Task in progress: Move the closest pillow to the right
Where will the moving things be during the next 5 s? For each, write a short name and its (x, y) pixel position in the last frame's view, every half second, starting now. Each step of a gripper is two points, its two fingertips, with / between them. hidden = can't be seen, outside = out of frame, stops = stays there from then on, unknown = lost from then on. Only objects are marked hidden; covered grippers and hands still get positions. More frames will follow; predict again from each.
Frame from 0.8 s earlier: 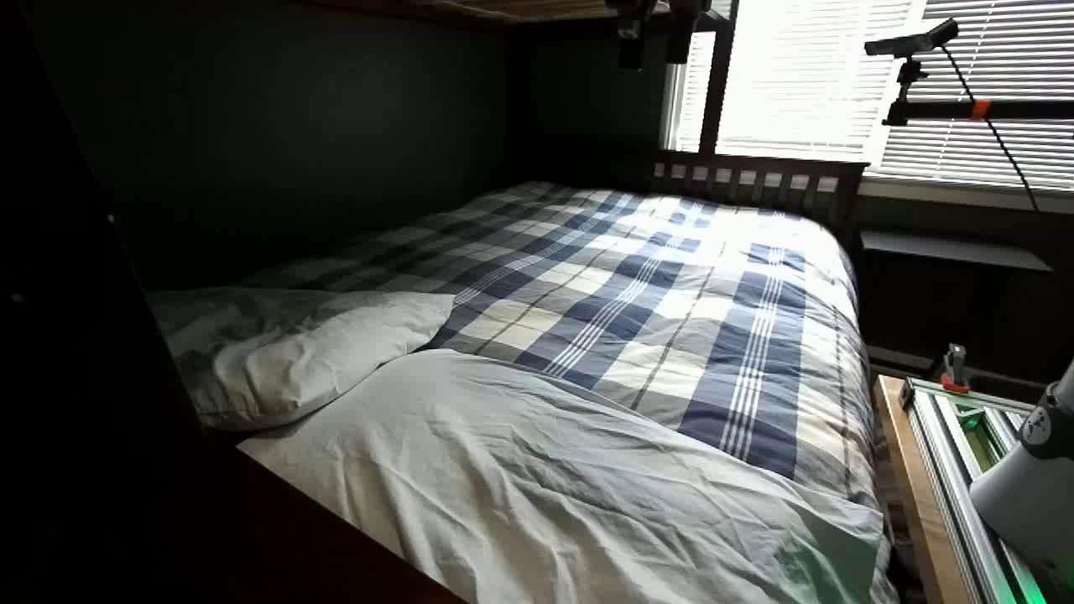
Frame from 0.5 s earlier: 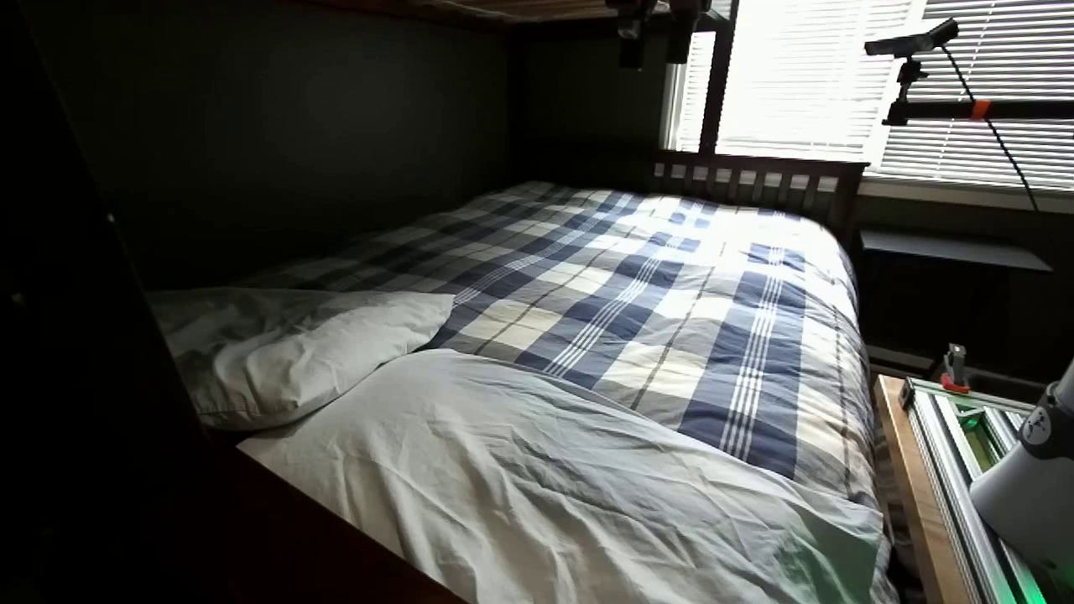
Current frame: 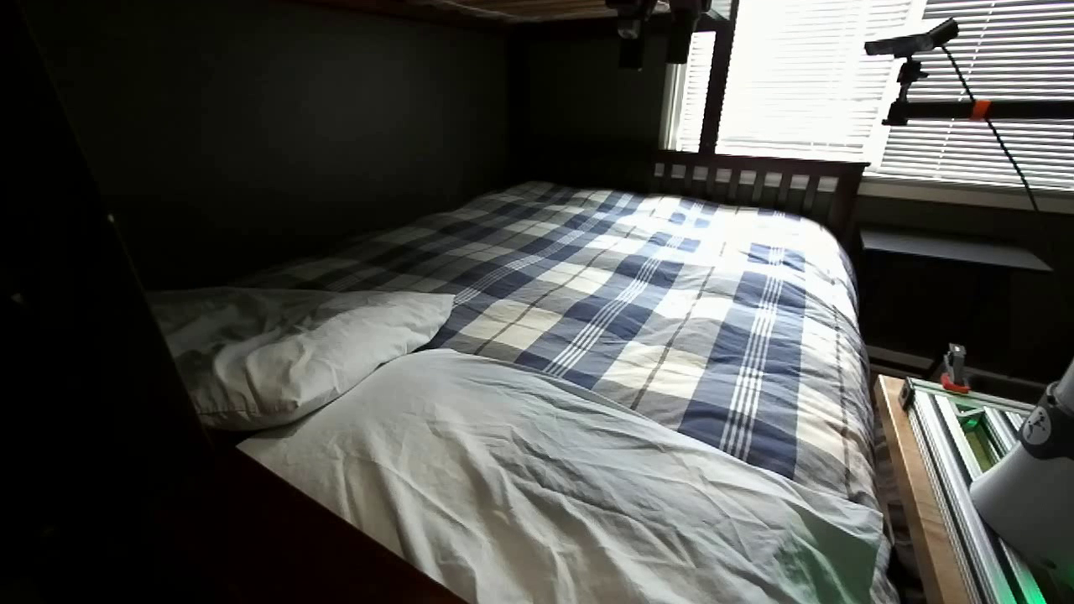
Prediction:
gripper: (675, 63)/(633, 69) (677, 127)/(638, 133) (664, 281)/(620, 290) (634, 391)/(591, 419) (630, 399)/(588, 430) (616, 379)/(580, 402) (600, 379)/(573, 399) (584, 418)/(565, 435) (571, 458)/(559, 473) (560, 459)/(555, 464) (550, 419)/(550, 419)

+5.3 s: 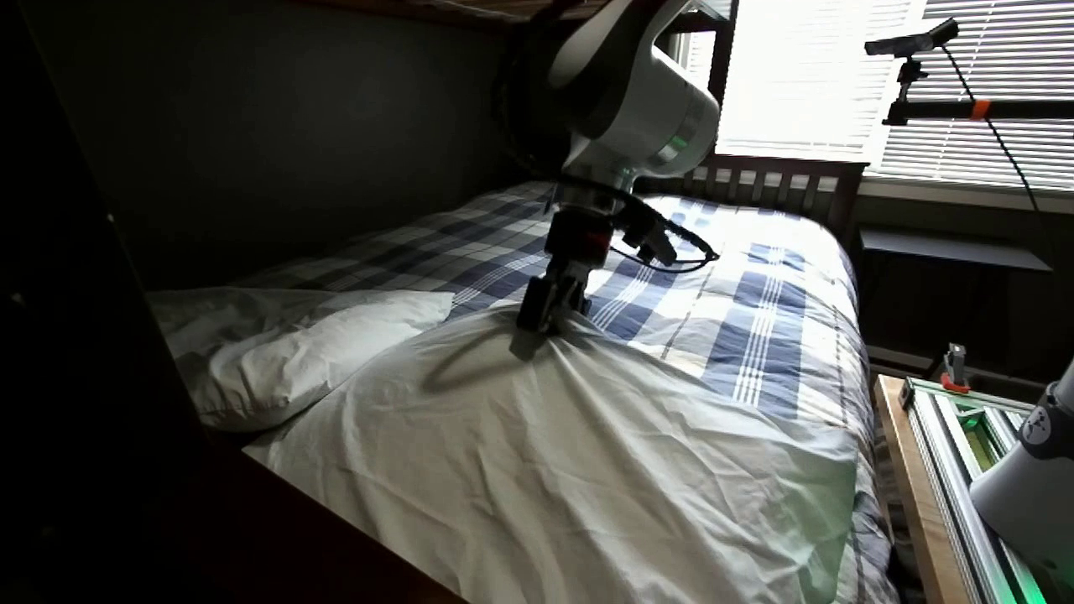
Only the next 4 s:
white pillow with loose pillowcase: (561, 480) (611, 382) (571, 282) (577, 255) (584, 228) (583, 232) (581, 236) (564, 232) (513, 215)
gripper: (544, 364)/(544, 364) (538, 239)/(538, 239) (533, 177)/(533, 177) (540, 162)/(540, 162) (556, 130)/(556, 130) (559, 132)/(559, 132) (558, 142)/(558, 142) (536, 132)/(536, 132) (535, 129)/(535, 129)

